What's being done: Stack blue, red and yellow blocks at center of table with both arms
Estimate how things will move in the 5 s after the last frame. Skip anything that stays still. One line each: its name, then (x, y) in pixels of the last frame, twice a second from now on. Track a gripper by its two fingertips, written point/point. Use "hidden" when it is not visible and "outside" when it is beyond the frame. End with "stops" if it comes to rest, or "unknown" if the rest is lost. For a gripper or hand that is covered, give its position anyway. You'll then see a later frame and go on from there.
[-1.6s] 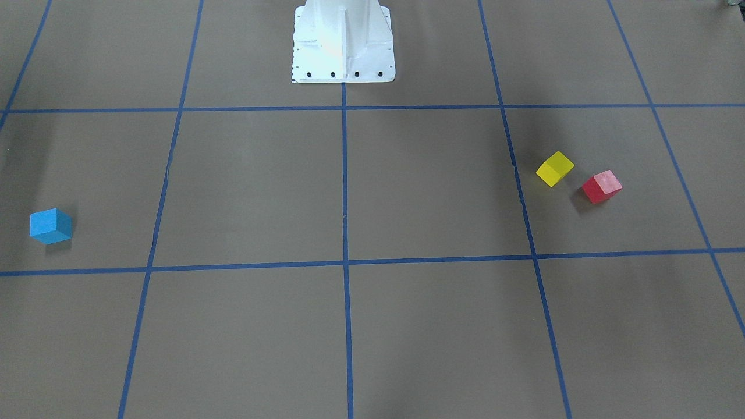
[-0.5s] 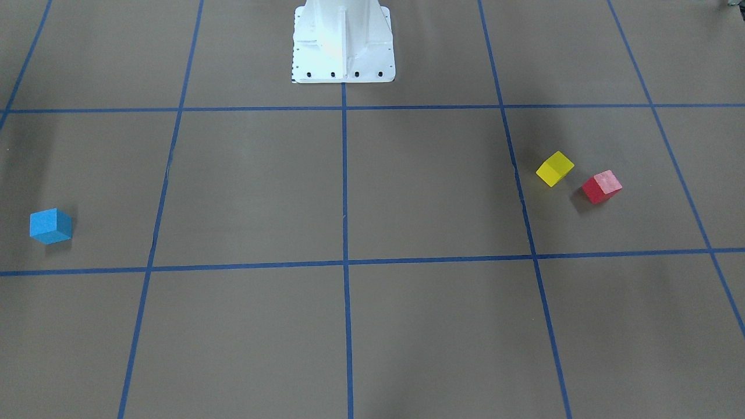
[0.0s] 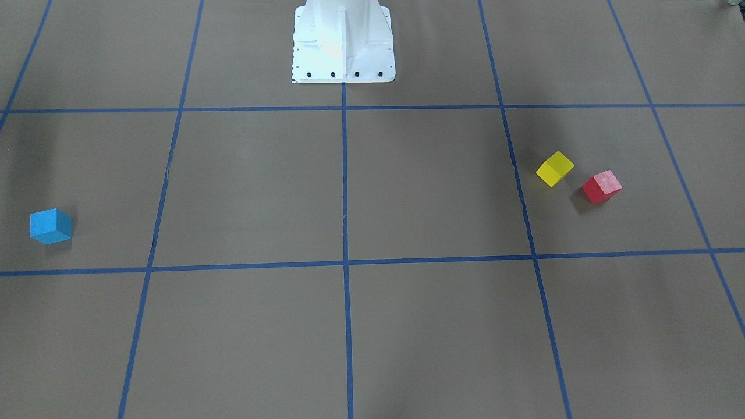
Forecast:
blue block: (51, 226) (51, 226) (51, 226) (51, 226) (51, 226) (51, 226) (55, 230) (100, 230) (237, 218) (283, 214) (324, 211)
robot's right gripper: outside outside (48, 215)/outside (67, 216)/(20, 229) (70, 216)/(23, 229) (69, 218)/(25, 230) (62, 223)/(36, 230) (98, 226)/(69, 234) (248, 211)/(221, 216) (329, 203)/(305, 205) (354, 203)/(330, 204)

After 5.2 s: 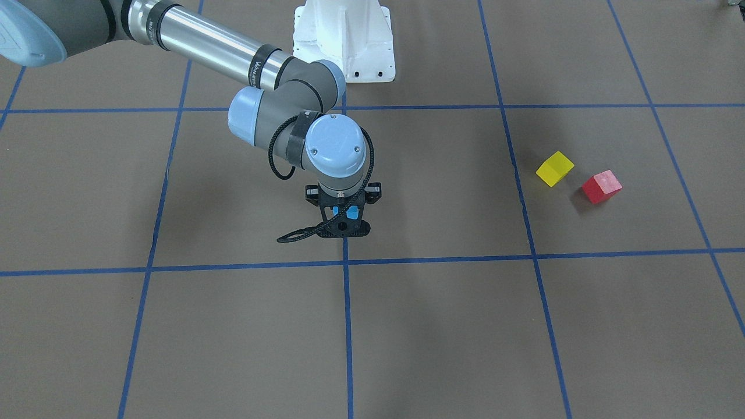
red block: (602, 187) (602, 187) (602, 187) (602, 187) (602, 187) (602, 187) (602, 187) (602, 187) (602, 187) (575, 186) (511, 182)
robot's left gripper: outside outside outside (723, 146)/(684, 155) (646, 157)/(612, 170) (629, 170)/(595, 181) (624, 176)/(590, 187) (625, 180)/(591, 192) (622, 184)/(590, 196) (613, 184)/(593, 190) (593, 172)/(569, 177)
robot's right gripper: (357, 203)/(333, 205) (364, 203)/(325, 205) (360, 206)/(316, 207) (270, 219)/(220, 222) (209, 231)/(157, 237) (208, 231)/(156, 237) (209, 231)/(156, 238) (212, 229)/(160, 236) (215, 228)/(163, 235) (215, 228)/(163, 234) (200, 230)/(148, 236)

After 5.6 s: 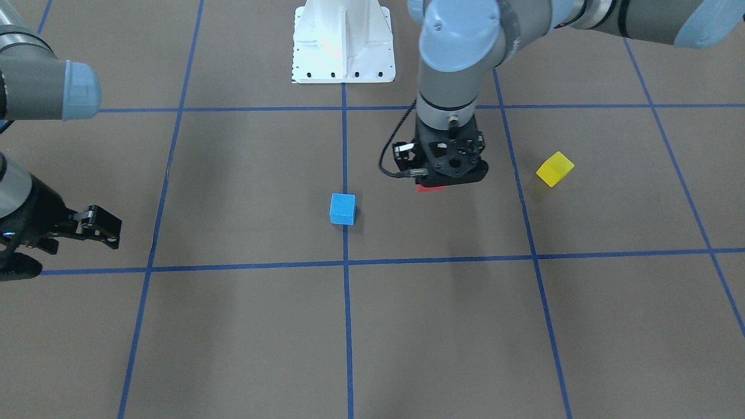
red block: (432, 177) hidden hidden hidden hidden hidden hidden hidden hidden (345, 204) (345, 204)
robot's left gripper: (449, 178)/(421, 182) (378, 200)/(351, 202) (362, 203)/(336, 203) (354, 203)/(329, 201) (354, 206)/(329, 204) (357, 210)/(332, 208) (356, 209)/(330, 208) (362, 205)/(318, 202) (417, 198)/(368, 195) (559, 149)/(512, 151) (587, 141)/(549, 156)
robot's right gripper: (115, 243)/(58, 248) outside outside outside outside stops

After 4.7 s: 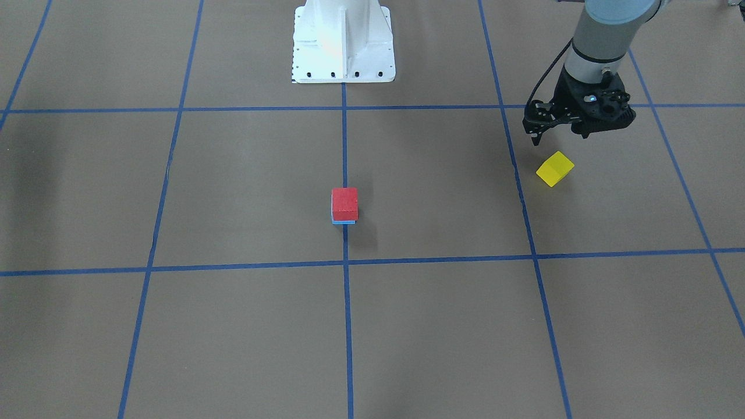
yellow block: (555, 169) (555, 169) (555, 169) (555, 169) (555, 169) (555, 169) (555, 169) (516, 168) (446, 167) (377, 165) (359, 173)
robot's left gripper: (581, 138)/(535, 144) (588, 147)/(553, 164) (585, 159)/(554, 177) (577, 158)/(546, 176) (575, 159)/(544, 176) (573, 163)/(543, 180) (564, 166)/(544, 177) (553, 152)/(533, 160) (477, 153)/(452, 156) (392, 163)/(365, 163) (358, 179)/(330, 179)

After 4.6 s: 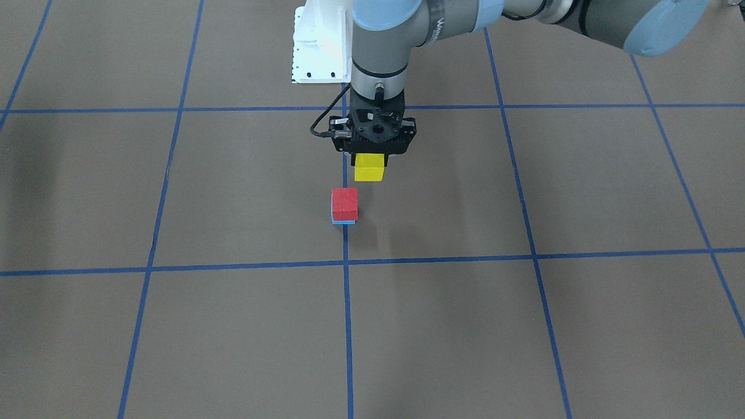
yellow block: (369, 165) (358, 174) (347, 183) (342, 187) stops
robot's left gripper: (385, 165)/(357, 165) (357, 182)/(330, 181) (356, 189)/(330, 190) (354, 188)/(328, 188) (354, 191)/(328, 190) (354, 191)/(328, 191) (355, 192)/(329, 192) (364, 189)/(319, 189) (387, 181)/(336, 181) (569, 157)/(517, 155) outside/(712, 147)

